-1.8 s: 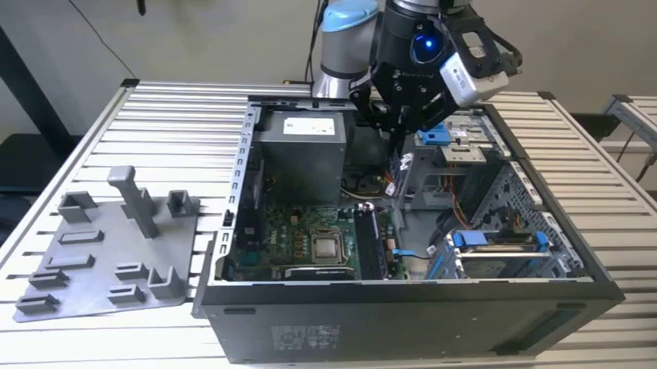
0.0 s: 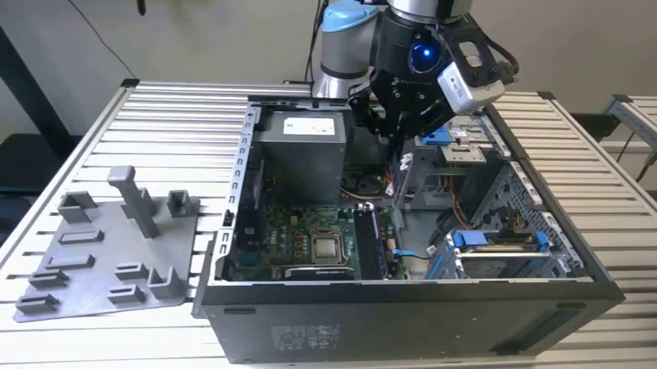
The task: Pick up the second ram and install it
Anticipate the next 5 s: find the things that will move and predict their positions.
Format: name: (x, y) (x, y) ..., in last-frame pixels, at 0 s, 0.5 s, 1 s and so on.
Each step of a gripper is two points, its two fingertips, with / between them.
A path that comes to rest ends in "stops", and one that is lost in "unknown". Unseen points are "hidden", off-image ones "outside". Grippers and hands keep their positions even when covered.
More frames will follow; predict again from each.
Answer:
blue RAM stick: (393, 166) (393, 169) (392, 172) (392, 175) (391, 178) (390, 183) (389, 188) (386, 194) (381, 199) (377, 204) (376, 209)
gripper: (401, 137)/(397, 137) (400, 140)/(397, 140) (399, 145)/(396, 145) (399, 147)/(396, 148) (398, 150)/(395, 150) (397, 155)/(394, 155) (396, 159)/(393, 160) (392, 165)/(389, 165) (387, 170)/(384, 170) (385, 175)/(382, 175) (385, 180)/(382, 181)

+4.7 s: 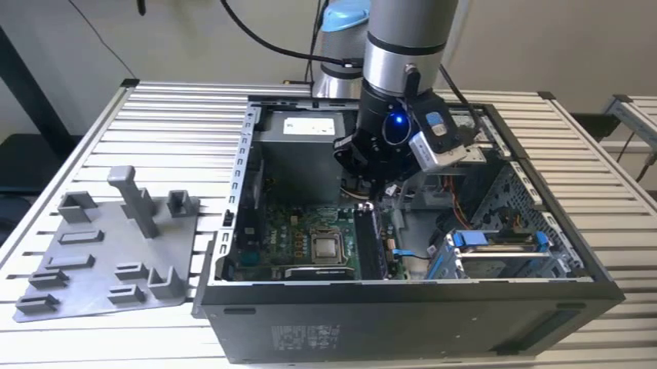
blue RAM stick: (376, 206) (375, 211) (375, 214) (373, 219) (372, 223) (371, 226) (370, 229) (370, 231) stops
gripper: (385, 177)/(382, 178) (385, 182)/(381, 182) (384, 186)/(381, 187) (383, 190)/(380, 190) (381, 194)/(378, 194) (379, 198)/(376, 198) (378, 203)/(375, 203) (377, 207)/(374, 207) stops

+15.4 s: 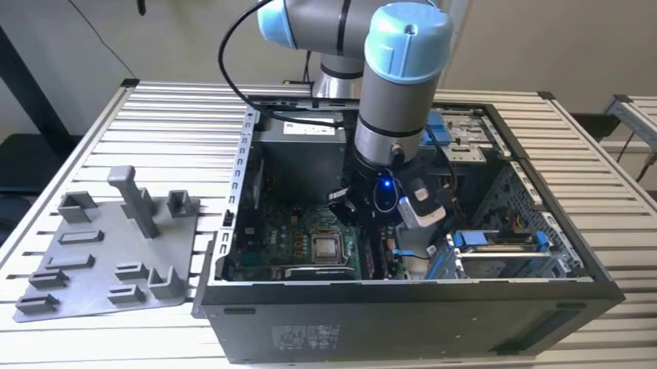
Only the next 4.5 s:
gripper: (381, 216)/(374, 217) (384, 210)/(372, 211) (385, 205)/(372, 206) (383, 205)/(374, 206) stops

